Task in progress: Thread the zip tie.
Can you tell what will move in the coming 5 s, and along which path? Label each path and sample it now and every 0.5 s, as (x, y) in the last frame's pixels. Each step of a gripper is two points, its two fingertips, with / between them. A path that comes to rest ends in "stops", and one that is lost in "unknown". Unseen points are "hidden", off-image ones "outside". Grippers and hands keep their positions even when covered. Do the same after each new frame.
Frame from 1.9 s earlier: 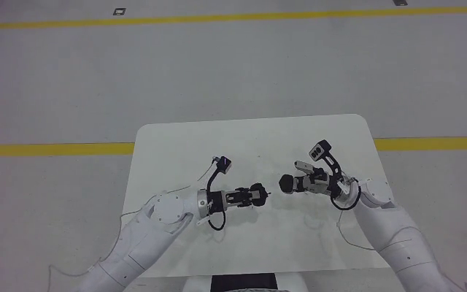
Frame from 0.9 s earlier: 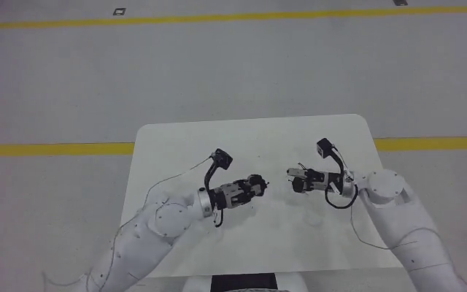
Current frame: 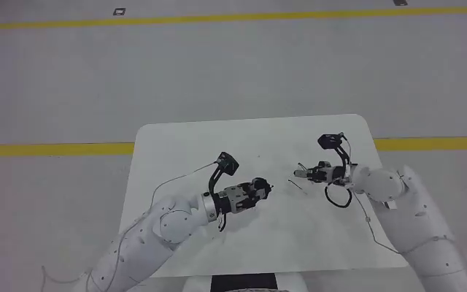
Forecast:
black zip tie: (307, 172) (307, 172) (307, 172) (307, 172) (307, 172) (307, 172) (307, 172) (308, 172) (309, 172) (309, 172) (309, 162)
right gripper: (293, 173)/(306, 176) (293, 175)/(306, 175) (292, 181)/(305, 177) (292, 184)/(306, 176) (296, 180)/(307, 172) (301, 178)/(308, 172) (302, 177)/(309, 172) (304, 175)/(309, 172) (307, 174)/(309, 172) (307, 174)/(309, 172) (309, 164)/(311, 162)

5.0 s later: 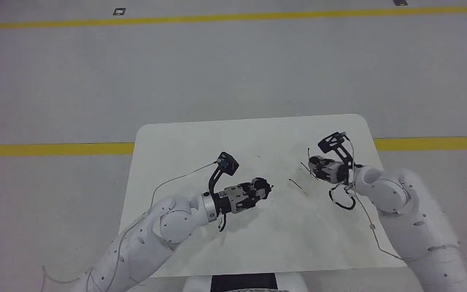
black zip tie: (262, 191) (262, 191) (260, 188) (258, 182) stops
black zip tie: (309, 162) (305, 158) (300, 153) (289, 154) (279, 157) stops
left gripper: (271, 188)/(267, 188) (271, 188)/(267, 188) (269, 184)/(265, 185) (265, 178)/(263, 180) (264, 174)/(263, 176) stops
right gripper: (309, 164)/(311, 162) (303, 161)/(306, 159) (298, 156)/(300, 155) (287, 158)/(289, 156) (275, 161)/(277, 160) stops

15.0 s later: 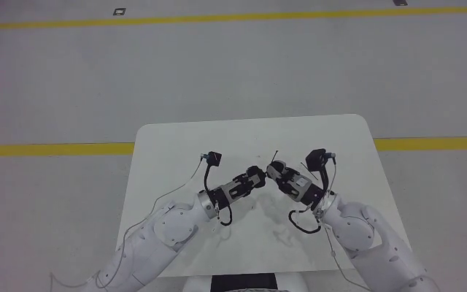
black zip tie: (255, 177) (255, 177) (256, 177) (257, 178) (257, 178) (255, 177) (255, 177) (251, 174) (240, 165) (243, 162) (250, 158)
black zip tie: (270, 166) (274, 164) (277, 167) (277, 168) (276, 167) (276, 166) (275, 167) (269, 161) (255, 146) (257, 143) (262, 138)
left gripper: (263, 173)/(262, 175) (263, 173)/(262, 175) (264, 173)/(263, 175) (266, 174)/(264, 176) (266, 174)/(264, 176) (263, 173)/(261, 175) (263, 173)/(261, 175) (258, 168)/(257, 170) (248, 158)/(245, 159) (250, 156)/(248, 156) (258, 153)/(256, 153)
right gripper: (267, 169)/(270, 167) (266, 166)/(275, 161) (271, 163)/(274, 161) (269, 164)/(271, 163) (267, 165)/(270, 164) (270, 167)/(289, 155) (274, 176)/(297, 158) (278, 175)/(304, 154) (281, 186)/(313, 158) (277, 188)/(309, 158) (268, 191)/(302, 158)

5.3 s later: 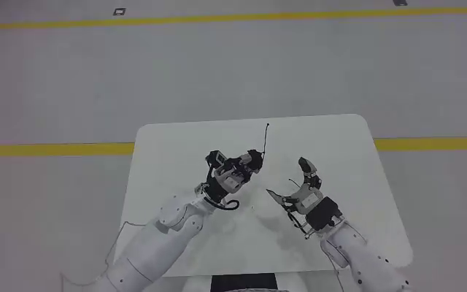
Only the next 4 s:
right gripper: (266, 189)/(300, 158) (258, 177)/(293, 149) (257, 173)/(291, 147) (259, 168)/(286, 147) (261, 163)/(275, 150) (262, 157)/(269, 151) (262, 155)/(266, 152) (262, 156)/(264, 154) (262, 157)/(264, 156)

